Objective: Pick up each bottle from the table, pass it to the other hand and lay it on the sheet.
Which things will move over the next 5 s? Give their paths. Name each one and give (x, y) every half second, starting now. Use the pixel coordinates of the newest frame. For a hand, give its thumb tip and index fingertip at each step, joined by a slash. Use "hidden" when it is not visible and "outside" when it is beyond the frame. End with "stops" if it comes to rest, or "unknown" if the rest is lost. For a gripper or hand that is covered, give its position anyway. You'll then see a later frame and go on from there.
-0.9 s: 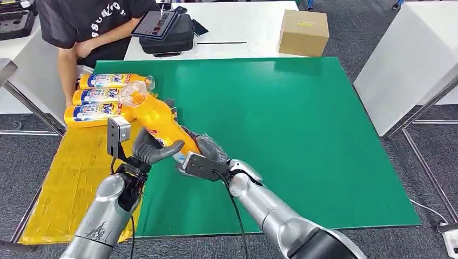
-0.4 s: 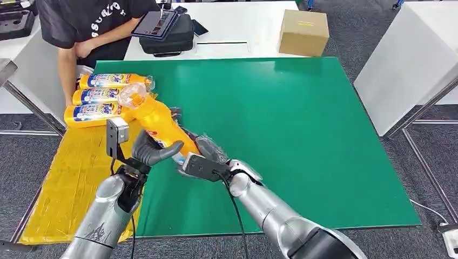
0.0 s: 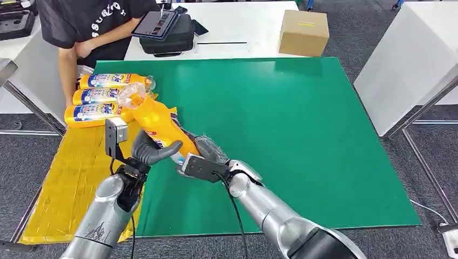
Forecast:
orange detergent bottle: (161, 126) (161, 126) (162, 127) (141, 127) (125, 124) (113, 120) (104, 118) (103, 128) (95, 134) (97, 133) (102, 131)
left robot hand: (181, 143)/(162, 112) (181, 143)/(162, 112) (177, 140)/(158, 111) (160, 136)/(134, 110) (145, 132)/(119, 107) (133, 129)/(110, 102) (122, 129)/(104, 101) (119, 138)/(110, 110) (111, 143)/(102, 116) (110, 143)/(97, 110) (121, 143)/(104, 106)
right robot hand: (176, 167)/(172, 122) (176, 167)/(172, 117) (172, 167)/(178, 127) (196, 169)/(199, 114) (209, 171)/(216, 111) (214, 172)/(231, 114) (220, 172)/(244, 118) (228, 170)/(248, 122) stops

